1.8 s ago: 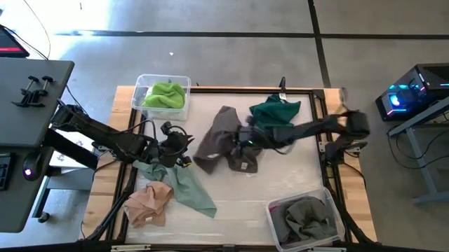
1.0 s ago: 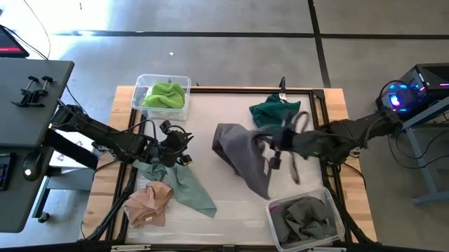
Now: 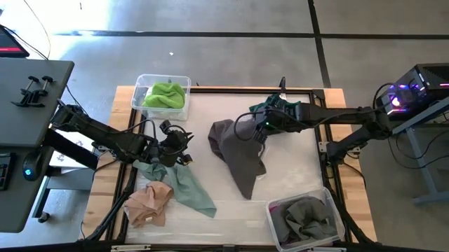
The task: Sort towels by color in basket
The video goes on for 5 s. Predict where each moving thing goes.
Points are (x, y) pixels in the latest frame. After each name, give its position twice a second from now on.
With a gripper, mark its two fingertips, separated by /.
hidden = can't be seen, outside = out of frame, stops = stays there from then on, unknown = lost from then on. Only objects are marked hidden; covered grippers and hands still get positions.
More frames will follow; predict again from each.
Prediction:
dark gray towel: (238, 153) (238, 153) (237, 150) (229, 151) (236, 157) (257, 157) (289, 168) (316, 199) (313, 208) (309, 216) (307, 213)
robot's right gripper: (254, 123)/(259, 114) (242, 150)/(242, 140) (226, 140)/(227, 128) (223, 150)/(223, 141) (227, 148)/(227, 146) (243, 147)/(243, 145) (285, 162)/(285, 160) (306, 183)/(306, 182) (296, 228)/(296, 227) (286, 221)/(286, 220) (282, 217)/(282, 212)

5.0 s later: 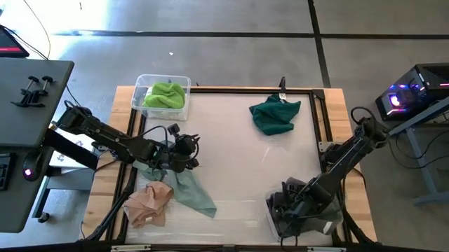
dark gray towel: (307, 213) (303, 213) (303, 217) (302, 219) (301, 217) (300, 216) (300, 216) (300, 216) (301, 217) (302, 219) (303, 222)
clear plastic basket: (304, 215) (302, 218) (301, 218) (300, 219) (300, 219) (300, 219) (300, 219) (300, 219) (300, 219) (300, 221) (300, 223)
robot's right gripper: (282, 217)/(282, 212) (289, 224)/(289, 218) (304, 208)/(304, 207) (292, 212)/(292, 211) (290, 212)/(290, 212) (287, 195)/(289, 188) (291, 202)/(293, 194) (287, 192)/(288, 187) (282, 196)/(284, 185) (289, 199)/(291, 191) (293, 196)/(293, 195)

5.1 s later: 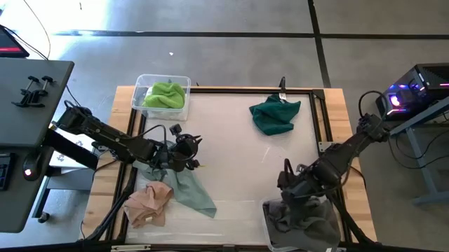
dark gray towel: (303, 222) (302, 223) (302, 214) (303, 212) (303, 212) (309, 222) stops
dark green towel: (274, 114) (274, 114) (274, 114) (274, 114) (274, 114) (274, 114) (274, 114) (274, 114) (273, 115) (268, 121) (242, 144)
clear plastic basket: (300, 223) (300, 223) (302, 214) (302, 213) (302, 213) (307, 223) stops
robot's left gripper: (201, 136)/(202, 138) (201, 136)/(201, 138) (201, 136)/(202, 138) (201, 136)/(202, 138) (201, 136)/(202, 138) (201, 136)/(202, 138) (201, 136)/(202, 138) (201, 136)/(202, 138) (201, 136)/(202, 138) (203, 138)/(204, 140) (226, 153)/(226, 155)
robot's right gripper: (292, 198)/(292, 197) (282, 223)/(282, 222) (284, 221)/(284, 219) (281, 193)/(282, 188) (293, 173)/(293, 173) (310, 193)/(310, 193) (289, 170)/(290, 169) (267, 142)/(271, 133) (267, 134)/(272, 125) (262, 139)/(263, 139) (241, 165)/(241, 164)

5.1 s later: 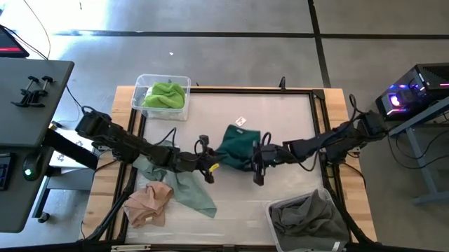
dark green towel: (239, 148) (239, 148) (241, 156) (244, 163) (245, 162) (245, 162) (244, 166) (247, 167) (258, 164) (275, 174) (297, 205)
robot's left gripper: (227, 153)/(227, 155) (222, 143)/(223, 146) (221, 144)/(221, 147) stops
robot's right gripper: (240, 167)/(240, 166) (239, 156)/(240, 150) (232, 152)/(233, 140) (235, 153)/(236, 148) (247, 136)/(247, 135) (244, 170)/(244, 168) (243, 176)/(243, 164) (247, 177)/(247, 165) (257, 159)/(258, 158) (273, 166)/(274, 166) (310, 204)/(310, 203)

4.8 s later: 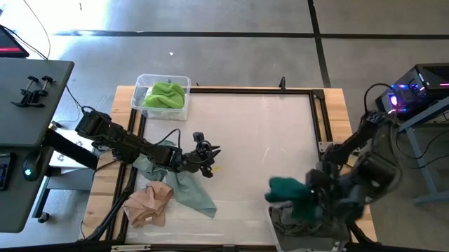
dark green towel: (296, 199) (300, 217) (306, 218) (307, 219) (308, 219) (306, 220) (303, 219) (301, 218) stops
robot's left gripper: (220, 147)/(221, 149) (221, 146)/(222, 149) (221, 146)/(222, 149) (221, 146)/(222, 149) (221, 146)/(222, 149) (222, 147)/(222, 150) (222, 147)/(222, 150) (221, 147)/(222, 150) (221, 147)/(222, 150) (212, 136)/(213, 138) (188, 148)/(189, 150)
robot's right gripper: (302, 197)/(302, 196) (306, 221)/(306, 221) (302, 223)/(303, 219) (302, 232)/(306, 225) (307, 223)/(311, 216) (301, 220)/(302, 220) (294, 230)/(294, 230) (291, 222)/(292, 218) (290, 213)/(291, 206) (248, 188)/(245, 180) (235, 158)/(234, 150)

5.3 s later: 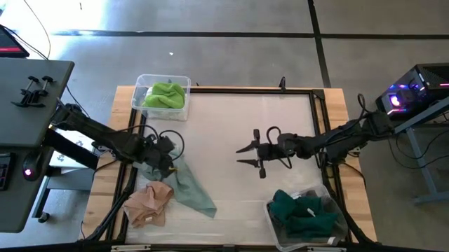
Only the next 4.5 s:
pale mint towel: (179, 181) (187, 170) (195, 160) (197, 143) (173, 99) (159, 82) (159, 96) stops
robot's left gripper: (168, 153)/(172, 158) (171, 159)/(176, 169) (178, 170)/(178, 171) (189, 122)/(189, 122) (147, 62)/(147, 62) (157, 69)/(157, 69) (172, 92)/(172, 92) (169, 92)/(170, 93) (166, 89)/(172, 94) (152, 86)/(156, 89)

